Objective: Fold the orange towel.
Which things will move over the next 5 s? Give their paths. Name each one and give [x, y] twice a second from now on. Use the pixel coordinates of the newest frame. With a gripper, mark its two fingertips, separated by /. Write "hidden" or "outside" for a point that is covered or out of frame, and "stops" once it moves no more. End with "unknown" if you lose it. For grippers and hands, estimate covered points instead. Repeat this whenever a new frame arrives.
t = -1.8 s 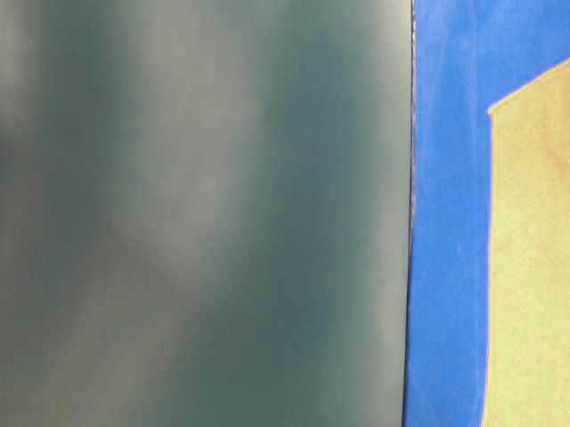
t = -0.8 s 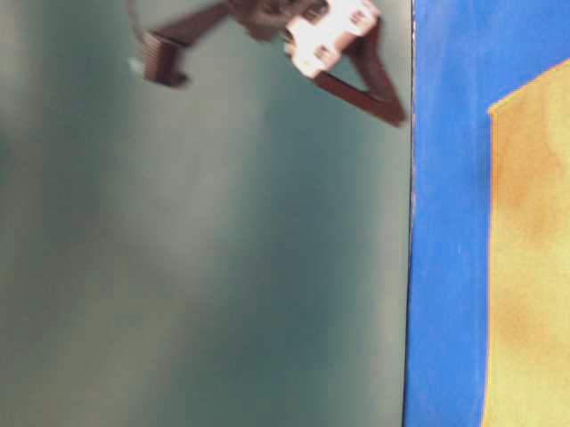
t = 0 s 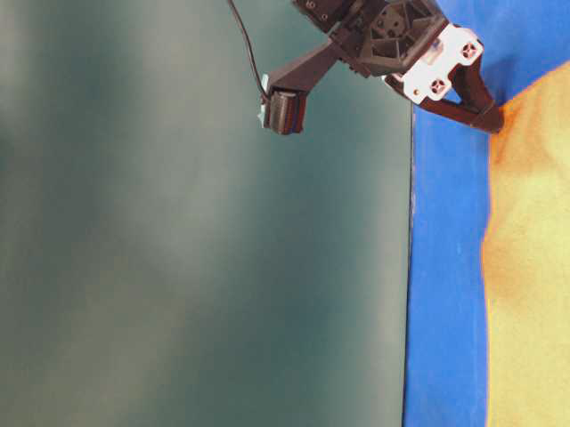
orange towel: [532, 258] [531, 258] [512, 258] [537, 243] [558, 195] [566, 62] [567, 57] [567, 57] hidden hidden hidden
right gripper: [497, 133]/[503, 117] [494, 127]/[499, 117] [460, 118]/[464, 109] [505, 97]/[511, 87] [547, 69]/[552, 58] [568, 24]/[568, 15] [568, 17]/[568, 7] [543, 45]/[548, 32] [545, 66]/[549, 53] [568, 67]/[568, 58] [568, 67]/[568, 59]

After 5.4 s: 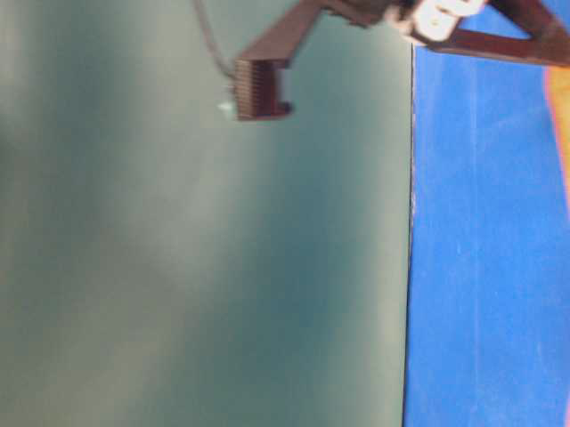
orange towel: [562, 120] [512, 166] [462, 213] [428, 233] [450, 160] [473, 86] [493, 74] [512, 142] [512, 147] [518, 180] [518, 180]
right gripper: [568, 65]/[568, 57] [481, 77]/[483, 69] [393, 89]/[397, 81] [325, 99]/[330, 91] [333, 106]/[338, 99] [341, 113]/[346, 106] [358, 142]/[364, 134] [388, 198]/[395, 189] [387, 199]/[394, 191] [392, 192]/[398, 184] [343, 125]/[350, 119]
left gripper: outside outside outside [314, 350]/[326, 356] [335, 214]/[352, 218] [357, 78]/[377, 79] [430, 48]/[446, 52] [568, 160]/[568, 171] [568, 172]/[568, 193] [564, 245]/[568, 300] [437, 416]/[480, 425]

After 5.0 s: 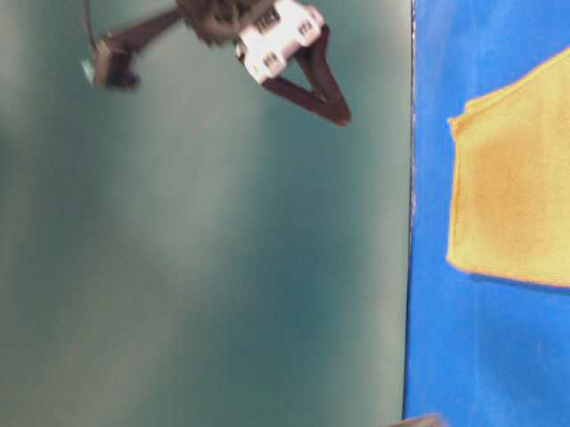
orange towel: [518, 180] [518, 180] [518, 180] [518, 180] [518, 180] [515, 180] [511, 183] [497, 186] [489, 183] [509, 179] [536, 176]
right gripper: [343, 125]/[350, 119] [351, 119]/[358, 112] [358, 112]/[365, 105] [382, 111]/[389, 103] [463, 129]/[470, 118] [471, 123]/[478, 112] [463, 124]/[468, 114] [430, 128]/[435, 118] [421, 117]/[427, 108] [475, 90]/[479, 81] [543, 60]/[544, 51]
left gripper: [438, 416]/[481, 425] [394, 388]/[425, 396] [351, 359]/[370, 366] [339, 320]/[349, 325] [447, 243]/[456, 248] [468, 236]/[475, 242] [460, 248]/[468, 256] [432, 257]/[440, 264] [420, 265]/[430, 272] [474, 281]/[480, 289] [543, 300]/[545, 308]

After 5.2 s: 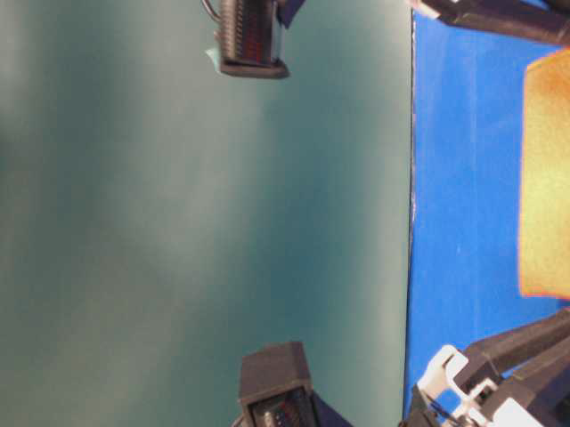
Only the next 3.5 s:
right gripper: [568, 48]/[568, 39] [552, 45]/[568, 34] outside outside outside outside outside outside

